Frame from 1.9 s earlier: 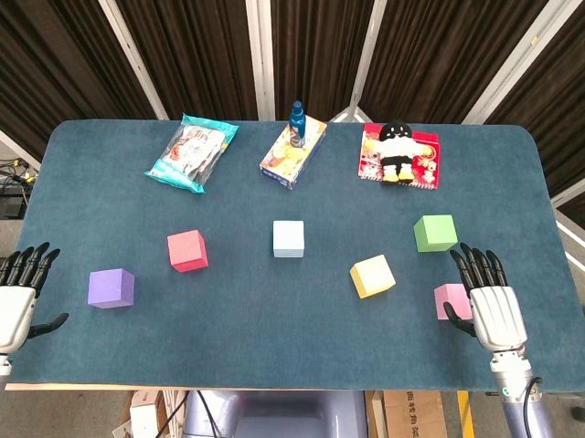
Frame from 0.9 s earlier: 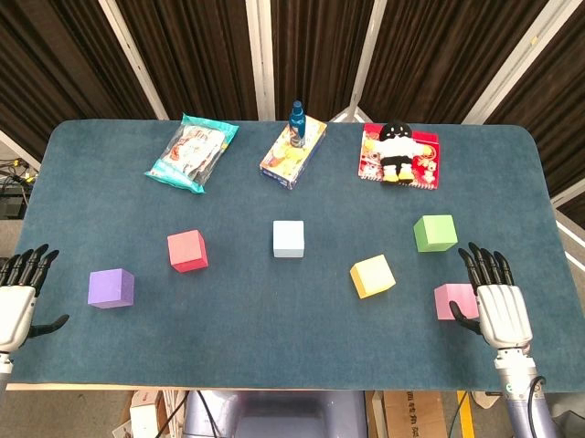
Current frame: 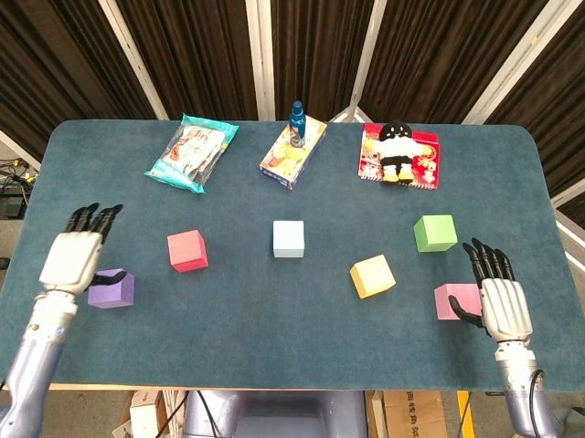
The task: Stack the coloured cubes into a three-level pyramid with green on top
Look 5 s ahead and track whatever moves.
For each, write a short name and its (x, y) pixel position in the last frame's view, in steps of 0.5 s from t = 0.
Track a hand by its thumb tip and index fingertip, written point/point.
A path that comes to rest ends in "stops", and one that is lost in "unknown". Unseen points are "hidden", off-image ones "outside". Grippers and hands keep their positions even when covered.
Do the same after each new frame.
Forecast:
red cube: (187, 251) (187, 251) (187, 251) (189, 250) (198, 243) (236, 237) (251, 238) (254, 238) stops
left hand: (125, 273)/(121, 206) (180, 265)/(185, 203) (186, 270)/(192, 211) (189, 266)/(194, 213) (197, 258)/(204, 208) (235, 251)/(245, 203) (249, 252)/(261, 205) (254, 252)/(267, 205) (256, 252)/(268, 205) (257, 253)/(269, 205) (257, 257)/(270, 207)
right hand: (451, 297)/(463, 244) (455, 296)/(471, 244) stops

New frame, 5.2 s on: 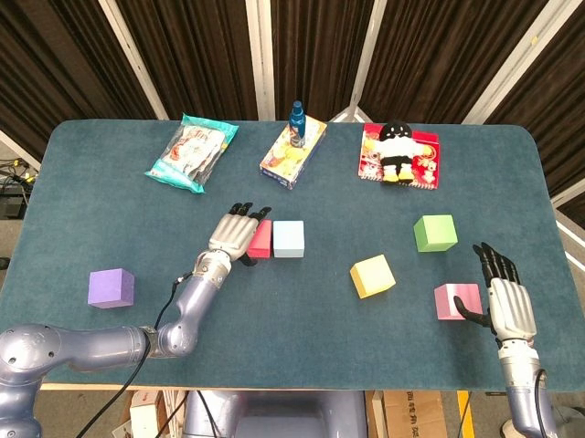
left hand: (256, 263)/(270, 209) (244, 260)/(257, 205) (230, 254)/(242, 198) (226, 247)/(239, 193) (234, 246)/(249, 192) (240, 247)/(257, 192) (241, 247)/(258, 193) (236, 244)/(249, 189) (210, 246)/(220, 186) (146, 257)/(141, 189) (122, 264)/(113, 192)
right hand: (456, 297)/(473, 246) (456, 297)/(473, 246) (455, 297)/(473, 246) (455, 297)/(473, 246) (455, 297)/(475, 246) (456, 297)/(475, 246) (456, 297)/(474, 247) (455, 297)/(473, 247) (454, 297)/(472, 247) (452, 297)/(468, 244) (408, 301)/(406, 245)

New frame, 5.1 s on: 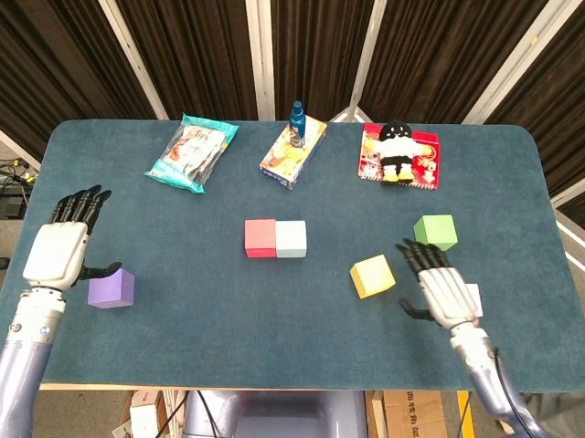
yellow cube: (373, 276) (373, 276) (373, 277) (371, 274) (365, 259) (354, 242) (343, 237) (334, 237) (329, 238) stops
left hand: (120, 265)/(110, 193) (119, 263)/(108, 190) (119, 261)/(106, 188) (119, 260)/(105, 187) (119, 260)/(106, 187) (118, 259)/(104, 187) (117, 257)/(101, 185) stops
right hand: (401, 301)/(397, 245) (380, 301)/(365, 250) (378, 298)/(363, 249) (375, 290)/(363, 241) (369, 275)/(361, 225) (356, 257)/(352, 207) (344, 251)/(340, 202) (334, 250)/(330, 201) (328, 251)/(324, 203) stops

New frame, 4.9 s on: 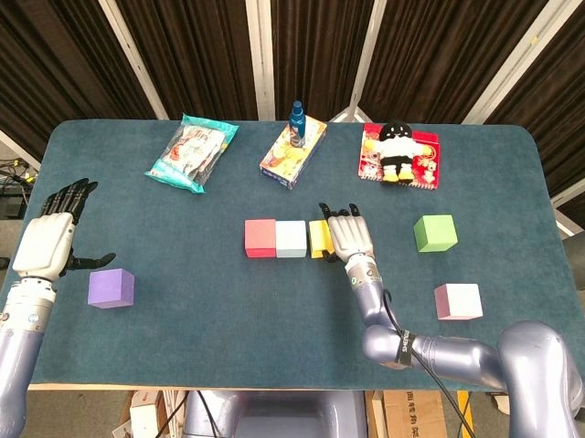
left hand: (114, 255)/(97, 183) (114, 255)/(96, 183) (114, 255)/(96, 183) (114, 255)/(96, 183) (114, 255)/(96, 183) (113, 255)/(95, 183) (113, 255)/(95, 183) (114, 256)/(97, 184) (116, 256)/(99, 186) (118, 257)/(103, 187) (136, 256)/(128, 189)
right hand: (324, 252)/(320, 204) (324, 252)/(320, 204) (321, 252)/(318, 204) (320, 253)/(317, 206) (318, 253)/(315, 206) (317, 253)/(314, 206) (316, 254)/(314, 207) (323, 261)/(323, 209) (346, 267)/(347, 213) (380, 274)/(382, 221) (409, 275)/(417, 220)

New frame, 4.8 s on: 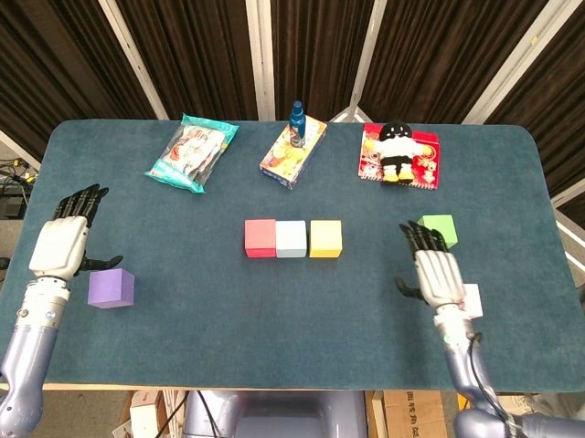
left hand: (121, 257)/(107, 189) (154, 254)/(153, 190) (201, 242)/(211, 185) (226, 240)/(240, 186) (240, 241)/(259, 188) (246, 241)/(267, 189) (250, 241)/(271, 189) (248, 241)/(267, 189) (244, 246)/(260, 192) (247, 253)/(263, 198) (255, 261)/(271, 206)
right hand: (397, 279)/(400, 225) (424, 271)/(436, 214) (430, 264)/(445, 207) (434, 261)/(450, 204) stops

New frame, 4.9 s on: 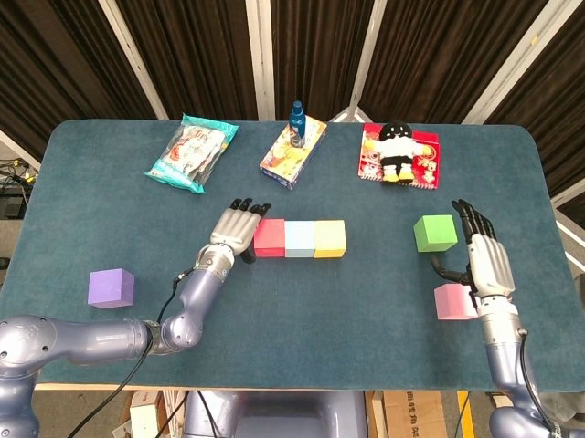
robot's left hand: (259, 229) (266, 234) (267, 236) (267, 237) (267, 238) (266, 238) (267, 240) (267, 239) (267, 240) (266, 239) (262, 227)

